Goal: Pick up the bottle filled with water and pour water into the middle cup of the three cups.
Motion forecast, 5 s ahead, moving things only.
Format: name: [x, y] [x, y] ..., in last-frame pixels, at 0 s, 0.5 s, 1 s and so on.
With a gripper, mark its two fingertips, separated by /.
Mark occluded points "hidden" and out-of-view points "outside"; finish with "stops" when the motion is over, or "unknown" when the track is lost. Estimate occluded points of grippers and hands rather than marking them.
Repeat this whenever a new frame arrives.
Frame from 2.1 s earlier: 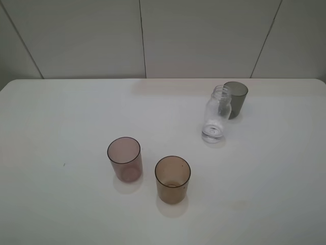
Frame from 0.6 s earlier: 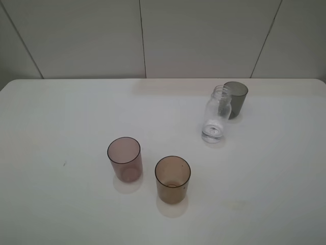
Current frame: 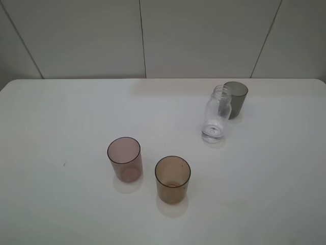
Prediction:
clear plastic bottle: [216, 114] [216, 114] [216, 114] [216, 114] [216, 114] [216, 114] [216, 114] [216, 114] [217, 113] [223, 107] [233, 99]
black robot gripper: outside [274, 60]/[306, 35] [235, 81]/[274, 67] [218, 106]/[255, 95] [209, 117]/[243, 105] [207, 115]/[240, 107] [204, 114]/[238, 109] [198, 115]/[233, 108] [198, 115]/[229, 110] [204, 110]/[232, 108] [212, 105]/[241, 101]

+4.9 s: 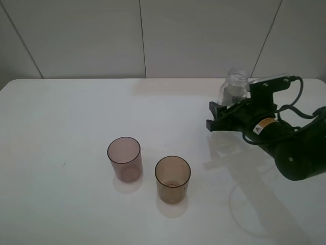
clear plastic bottle: [230, 98] [239, 111] [243, 134] [239, 143] [231, 138] [224, 135] [217, 135] [210, 123] [204, 124] stops
black robot gripper: [210, 103]/[239, 102] [221, 123]/[247, 110] [229, 150]/[250, 127] [229, 161]/[245, 132] [223, 155]/[234, 124] [218, 151]/[225, 119] [215, 151]/[217, 120] [209, 138]/[208, 107] [208, 138]/[199, 109] [211, 137]/[196, 110] [211, 136]/[193, 111]

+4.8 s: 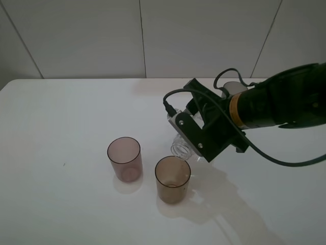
clear plastic bottle: [205, 125] [202, 125] [199, 125] [197, 123] [196, 123] [196, 123] [195, 122] [195, 120] [193, 118] [195, 116] [192, 118]
black robot gripper: [212, 137]/[195, 111] [210, 136]/[191, 112] [208, 135]/[188, 112] [205, 134]/[186, 111] [205, 134]/[186, 111] [205, 133]/[185, 111] [206, 131]/[182, 109] [206, 129]/[183, 107] [205, 127]/[179, 107] [206, 124]/[180, 105] [204, 125]/[175, 107]

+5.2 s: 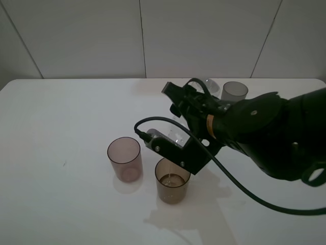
clear plastic bottle: [190, 119] [190, 119] [190, 118] [193, 106] [197, 95] [212, 53] [223, 94] [234, 128] [235, 134] [236, 137] [236, 138]
black robot gripper: [203, 126]/[173, 108] [203, 126]/[173, 108] [202, 126]/[173, 107] [195, 119]/[189, 96] [187, 113]/[205, 84] [189, 77]/[214, 54] [199, 105]/[225, 95] [214, 133]/[239, 127] [211, 139]/[239, 130] [213, 130]/[245, 119] [219, 112]/[255, 101]

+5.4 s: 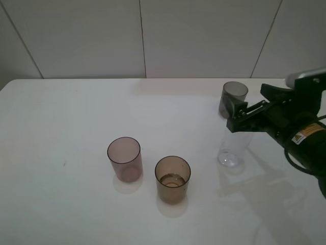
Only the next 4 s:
black robot gripper: [224, 97]/[262, 86] [244, 68]/[285, 69] [253, 95]/[282, 71] outside outside outside outside outside outside

